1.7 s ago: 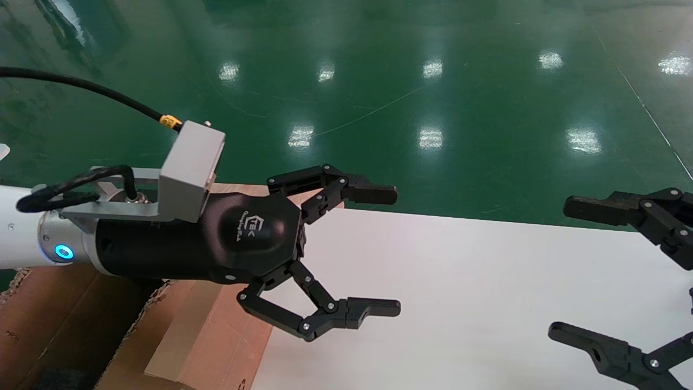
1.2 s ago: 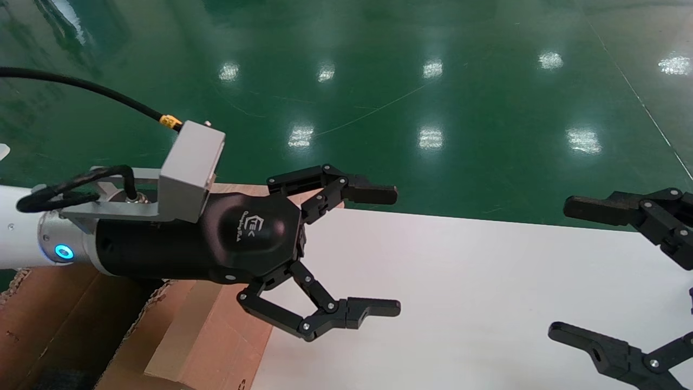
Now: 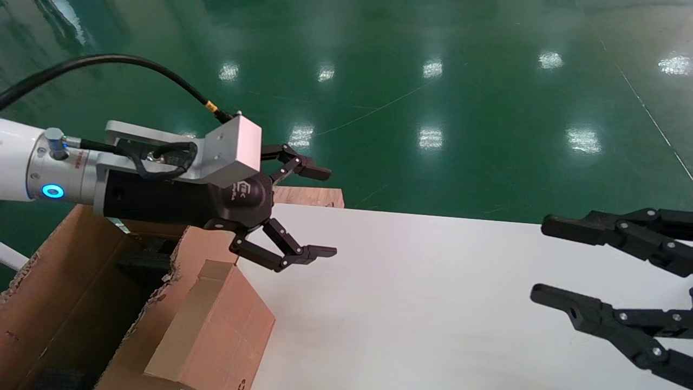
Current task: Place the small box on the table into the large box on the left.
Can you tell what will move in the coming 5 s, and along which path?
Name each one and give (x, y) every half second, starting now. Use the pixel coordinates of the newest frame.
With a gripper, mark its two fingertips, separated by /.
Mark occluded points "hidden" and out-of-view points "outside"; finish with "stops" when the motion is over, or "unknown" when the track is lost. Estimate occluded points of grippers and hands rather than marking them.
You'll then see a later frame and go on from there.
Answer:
left gripper: (329, 174)/(336, 251) (314, 174)/(319, 246) (299, 174)/(303, 241) (288, 176)/(295, 237) (256, 197)/(263, 255) (246, 207)/(256, 264) (242, 215)/(253, 272) (236, 225)/(245, 281) (230, 235)/(237, 290) (223, 247)/(229, 303) (215, 264)/(221, 320)
right gripper: (542, 225)/(532, 292) (540, 237)/(533, 278) (537, 249)/(534, 264) stops

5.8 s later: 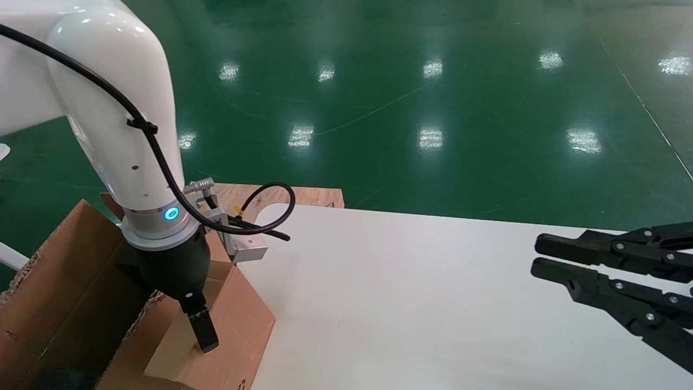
small cardboard box: (210, 334) (213, 320) (217, 306) (188, 249) (112, 125) (62, 153) (52, 243) (52, 292) (56, 309) stops
left gripper: (202, 290)/(209, 348) (205, 281)/(213, 328) (208, 272)/(217, 308) (171, 221)/(183, 247) (72, 108)/(92, 126) (13, 136)/(29, 150) (0, 218)/(14, 235) (8, 261)/(24, 283) (32, 275)/(50, 298) (49, 272)/(68, 296) (56, 268)/(76, 291)
right gripper: (537, 244)/(533, 266) (548, 229)/(539, 290) (559, 215)/(546, 314) (565, 206)/(550, 328) stops

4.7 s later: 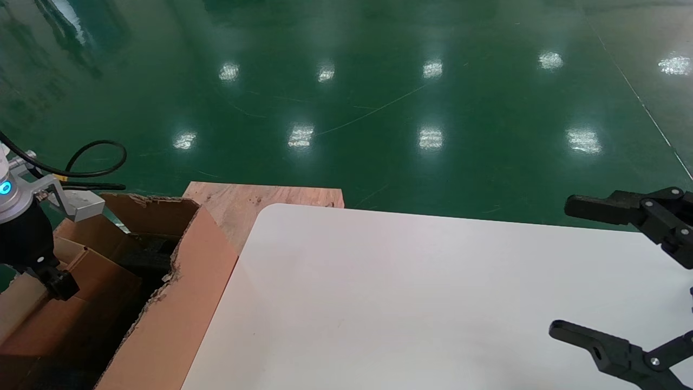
small cardboard box: (60, 310) (58, 307) (53, 313) (48, 322) (45, 326) (43, 329) (40, 331) (40, 332) (49, 327) (82, 323) (112, 329)
left gripper: (52, 271)/(71, 295) (57, 267)/(76, 290) (53, 273)/(72, 295) (46, 281)/(66, 303) (39, 288)/(57, 310) (34, 292)/(53, 314) (30, 295)/(49, 317) (28, 297)/(46, 319) (29, 295)/(40, 324) (35, 291)/(34, 333) (59, 275)/(62, 313)

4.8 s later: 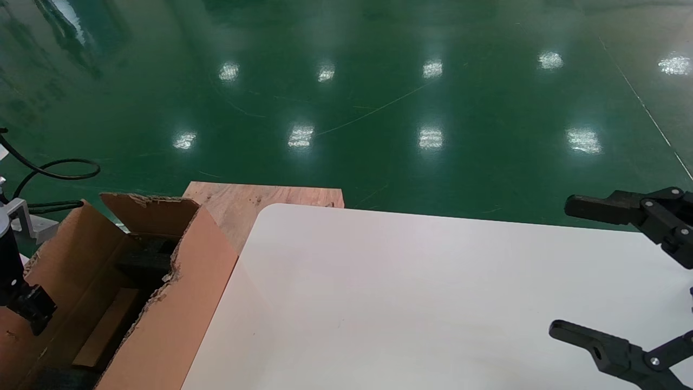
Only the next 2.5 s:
left gripper: (38, 291)/(38, 333) (101, 252)/(109, 285) (187, 229)/(205, 260) (231, 261)/(251, 299) (332, 299)/(350, 351) (388, 308)/(400, 370)

